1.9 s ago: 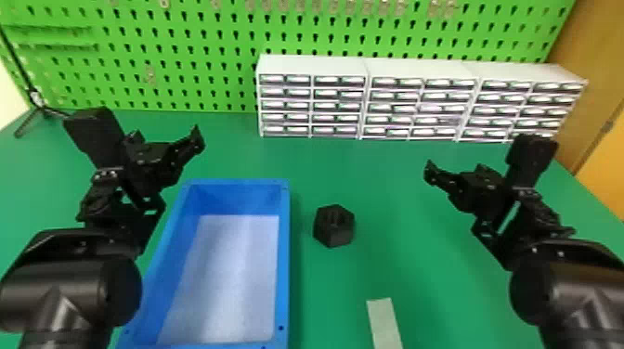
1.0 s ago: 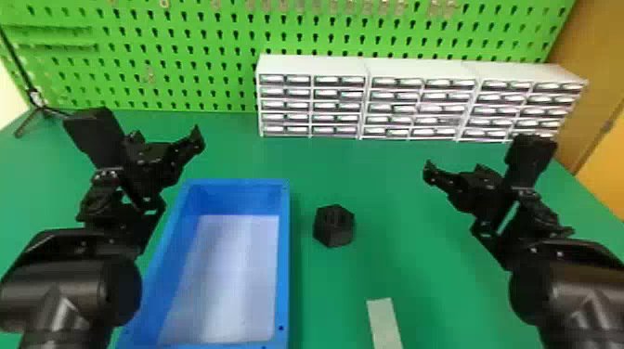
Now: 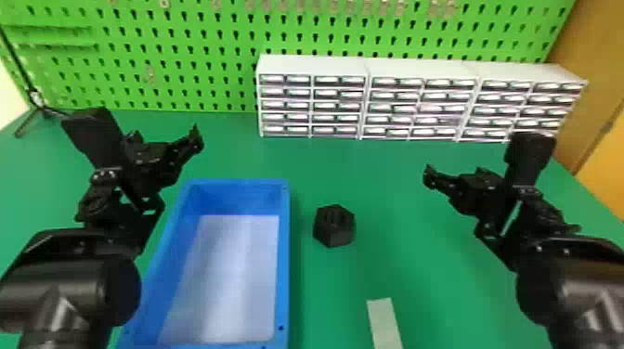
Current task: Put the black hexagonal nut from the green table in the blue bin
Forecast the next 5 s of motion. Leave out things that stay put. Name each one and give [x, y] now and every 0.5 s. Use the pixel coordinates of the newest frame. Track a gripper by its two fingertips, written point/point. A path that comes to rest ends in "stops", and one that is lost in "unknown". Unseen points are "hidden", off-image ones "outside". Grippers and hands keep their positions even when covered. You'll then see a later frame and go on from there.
robot's right gripper: [427, 167]/[473, 170] [426, 186]/[473, 187] [420, 203]/[468, 202] [403, 217]/[452, 212] [384, 218]/[432, 210] [370, 226]/[416, 215] stops

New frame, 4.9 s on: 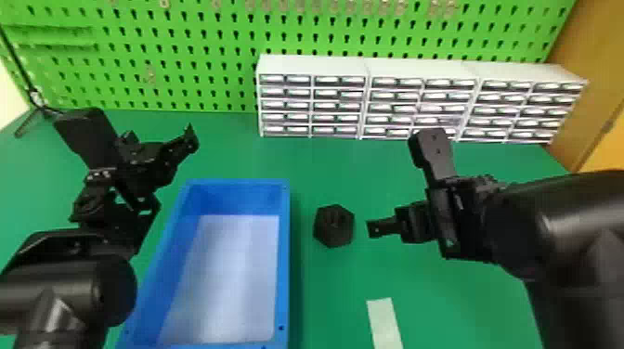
robot's right gripper: [370, 226]/[417, 214] [369, 226]/[416, 213] [371, 225]/[418, 213] [383, 224]/[430, 213] [384, 222]/[430, 211] [379, 215]/[422, 205] [371, 212]/[411, 201] [364, 209]/[403, 199] [351, 207]/[389, 195] [344, 212]/[380, 198] [344, 212]/[380, 199]

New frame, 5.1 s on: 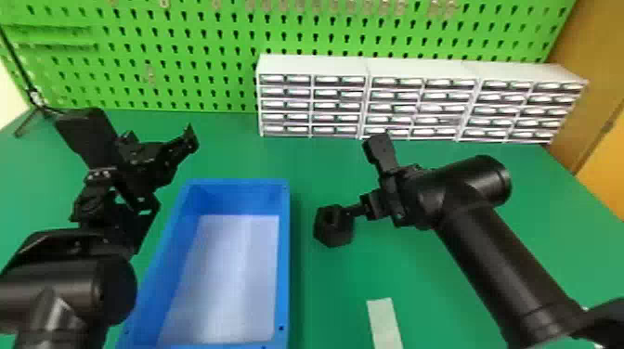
black hexagonal nut: [333, 226] [338, 227] [342, 228] [343, 228] [345, 229] [347, 227] [350, 224] [349, 223] [348, 214] [358, 188] [343, 161]
robot's left gripper: [132, 133]/[187, 127] [132, 133]/[187, 126] [131, 132]/[186, 126] [132, 133]/[187, 126] [132, 133]/[187, 127] [132, 133]/[187, 127] [132, 134]/[187, 128] [132, 134]/[187, 128] [129, 136]/[185, 130] [127, 139]/[182, 132] [124, 142]/[179, 135]
robot's right gripper: [344, 212]/[380, 199] [344, 217]/[380, 204] [345, 219]/[380, 205] [347, 221]/[382, 207] [348, 224]/[383, 209] [351, 223]/[373, 213] [354, 223]/[364, 218] [353, 222]/[363, 217] [355, 207]/[363, 203] [364, 181]/[372, 177] [356, 150]/[365, 146]

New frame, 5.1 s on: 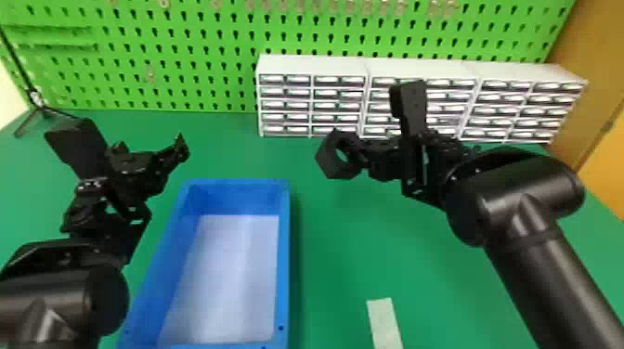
black hexagonal nut: [340, 155] [292, 174] [246, 195] [225, 205] [224, 219] [219, 219] [213, 215] stops
robot's right gripper: [349, 147]/[358, 144] [303, 165]/[311, 161] [259, 185]/[267, 181] [235, 195]/[243, 190] [225, 204]/[251, 186] [222, 209]/[262, 182] [240, 201]/[279, 179] [308, 164]/[347, 156] [367, 152]/[405, 153] [421, 160]/[457, 167] [452, 172]/[488, 181]

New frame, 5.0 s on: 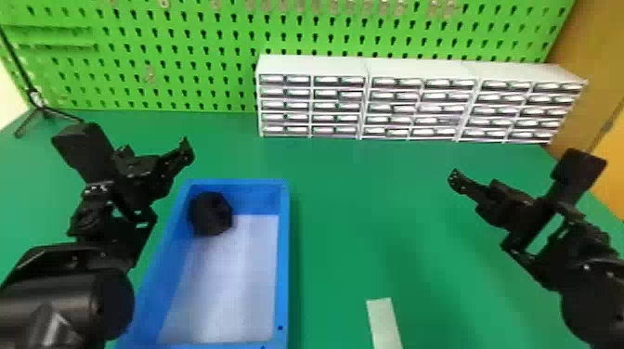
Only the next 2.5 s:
robot's right gripper: [452, 172]/[488, 181] [444, 174]/[479, 182] [438, 177]/[476, 182] [437, 178]/[477, 181] [433, 180]/[473, 183] [432, 181]/[471, 184]

